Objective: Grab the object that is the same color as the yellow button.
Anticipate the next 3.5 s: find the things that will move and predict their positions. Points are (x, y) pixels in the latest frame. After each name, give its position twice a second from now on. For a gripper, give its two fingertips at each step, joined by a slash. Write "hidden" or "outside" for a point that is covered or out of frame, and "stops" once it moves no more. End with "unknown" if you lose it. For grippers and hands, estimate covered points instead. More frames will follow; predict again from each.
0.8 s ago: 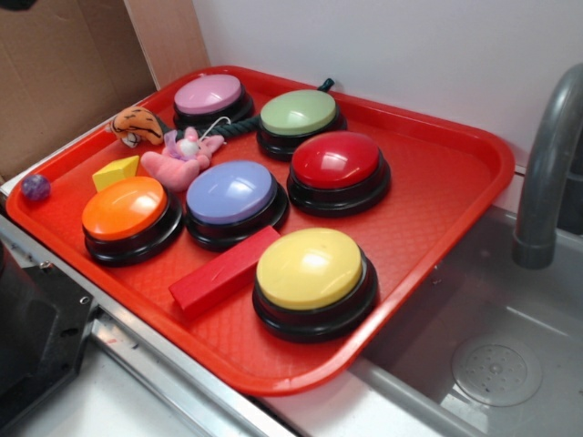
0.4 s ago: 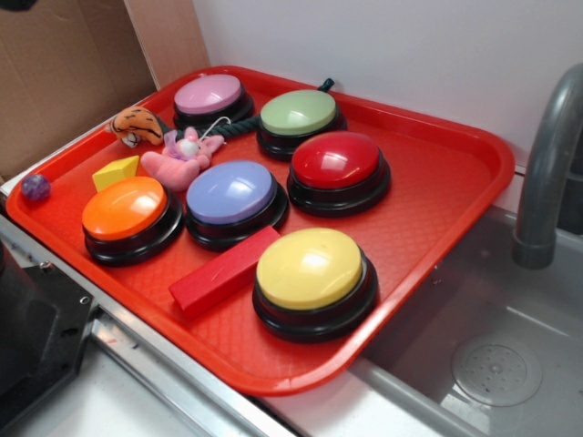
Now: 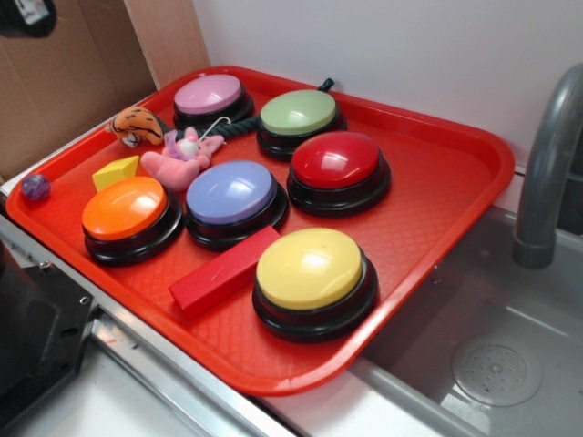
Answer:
yellow wedge block: (116, 174) (116, 174) (116, 174) (116, 174) (112, 177) (104, 175) (92, 119) (133, 60)
robot's right gripper: outside/(40, 28) outside/(64, 52) (40, 122)/(109, 106) (84, 167)/(145, 148) (94, 189)/(152, 170) (94, 191)/(139, 178) (91, 125)/(137, 122) (162, 54)/(203, 56)

